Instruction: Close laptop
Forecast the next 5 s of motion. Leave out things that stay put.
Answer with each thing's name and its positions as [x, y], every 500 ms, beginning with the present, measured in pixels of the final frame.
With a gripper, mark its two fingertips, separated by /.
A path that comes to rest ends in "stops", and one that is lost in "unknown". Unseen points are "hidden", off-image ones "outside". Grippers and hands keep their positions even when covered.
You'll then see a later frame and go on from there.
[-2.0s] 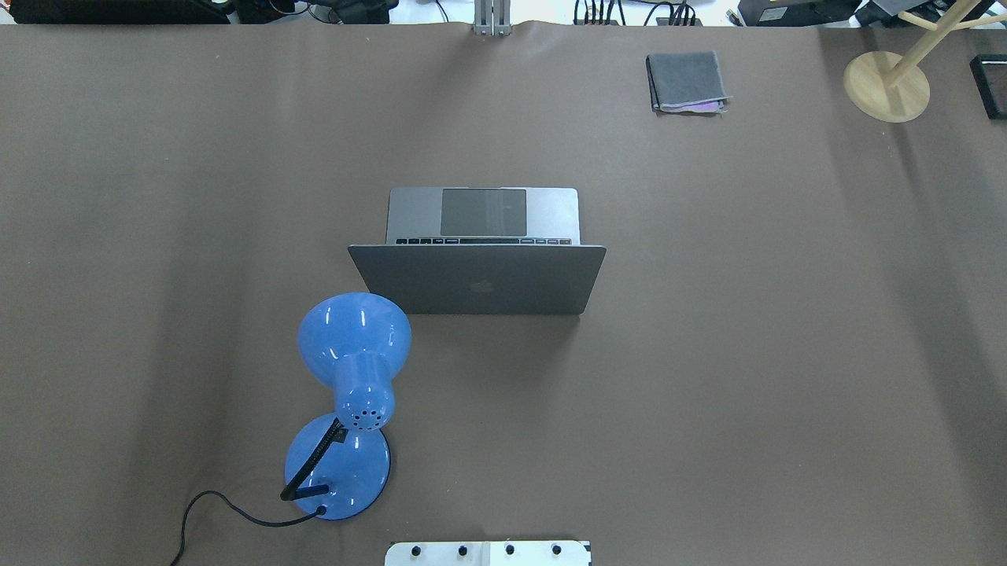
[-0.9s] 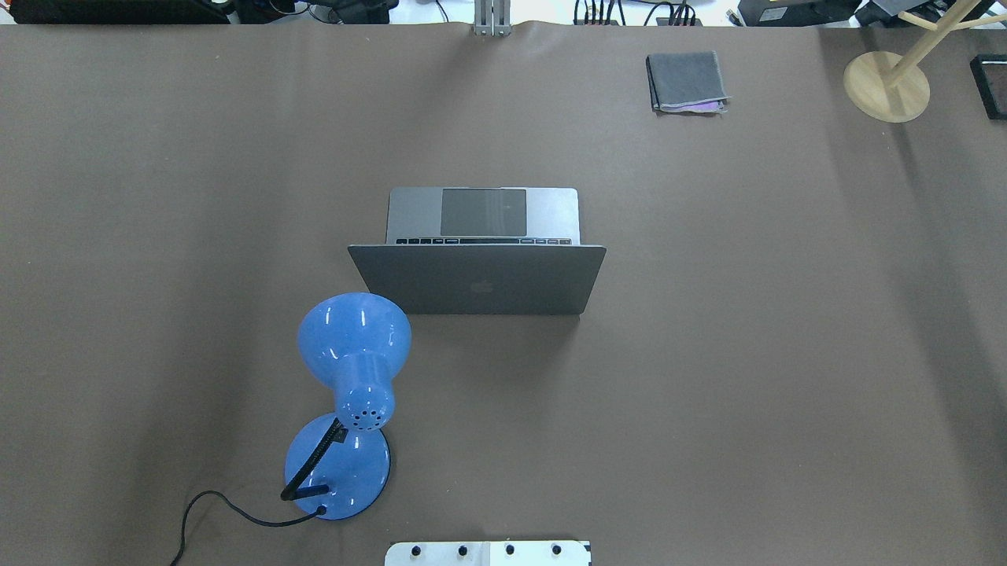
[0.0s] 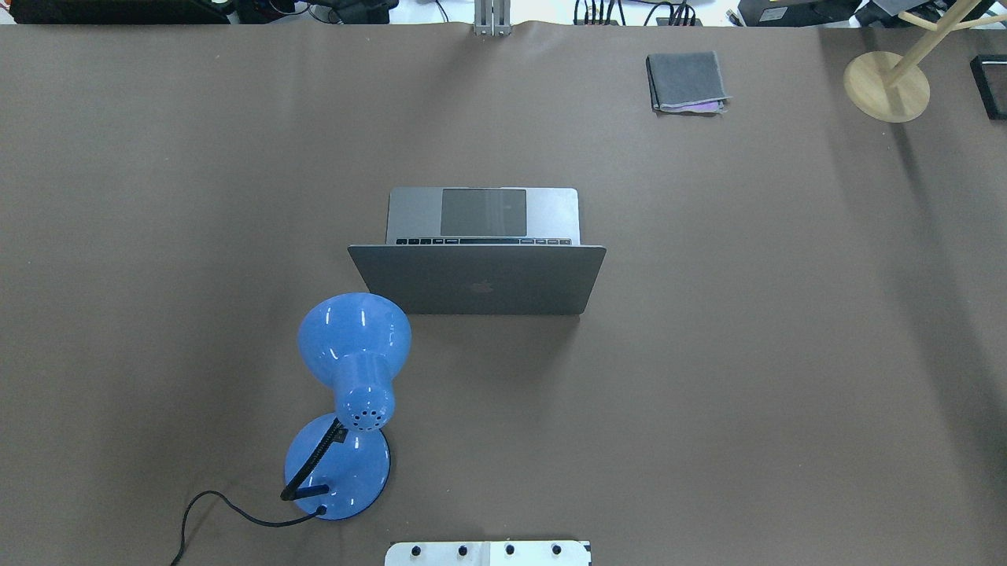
robot's left gripper: outside outside outside [24, 130]/[67, 140] [145, 167]/[190, 164] [219, 194]/[271, 187] [277, 224]/[331, 219] [323, 247]/[332, 246] [345, 268]/[345, 268] [355, 271]/[355, 271] [370, 274]/[370, 274]
robot's right gripper: outside outside [990, 210]/outside [881, 238]/[945, 240] [789, 264]/[850, 272] [706, 278]/[774, 291] [650, 311]/[708, 323] [645, 324]/[645, 324] [617, 313]/[617, 313] [591, 294]/[591, 294] [576, 276]/[576, 276]

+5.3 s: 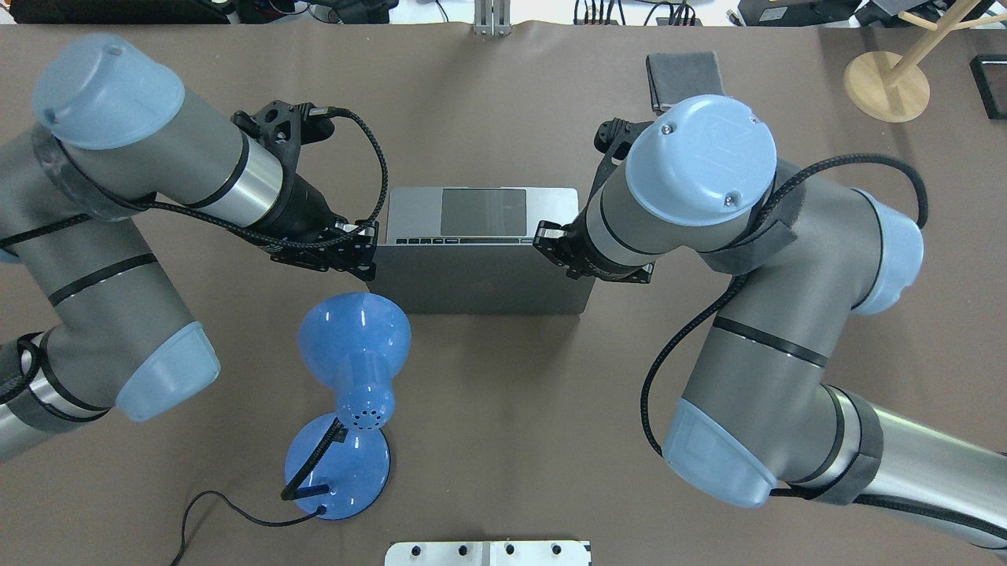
robot's left gripper: [377, 270]/[377, 270] [384, 262]/[384, 262] [389, 229]/[389, 229] [395, 199]/[395, 199] [393, 180]/[393, 180] [391, 173]/[391, 173] [390, 169]/[390, 169] [392, 174]/[392, 174] [397, 183]/[397, 183] [397, 193]/[397, 193] [401, 191]/[401, 191]
robot's right gripper: [571, 256]/[571, 256] [573, 232]/[573, 232] [573, 221]/[573, 221] [570, 207]/[570, 207] [563, 183]/[563, 183] [556, 177]/[556, 177] [554, 177]/[554, 177] [558, 181]/[558, 181] [555, 184]/[555, 184] stops

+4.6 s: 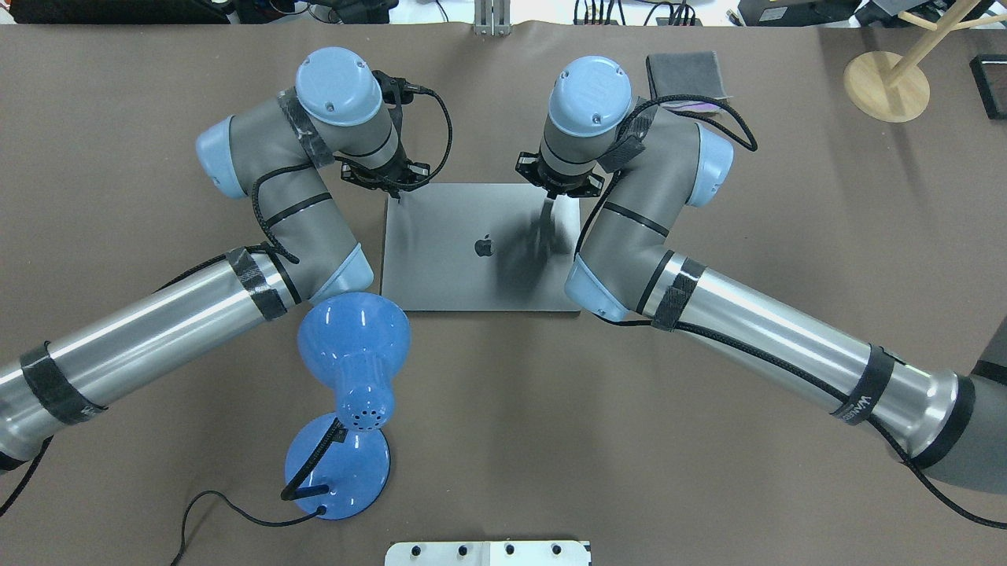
robot's left gripper: [397, 194]/[397, 194] [403, 190]/[403, 190] [394, 181]/[398, 181] [285, 168]/[333, 184] [110, 149]/[170, 179] outside outside outside outside outside outside
robot's right gripper: [553, 193]/[553, 193] [553, 189]/[553, 189] [597, 183]/[600, 184] [690, 193]/[731, 196] [866, 210]/[932, 202] outside outside outside outside outside outside

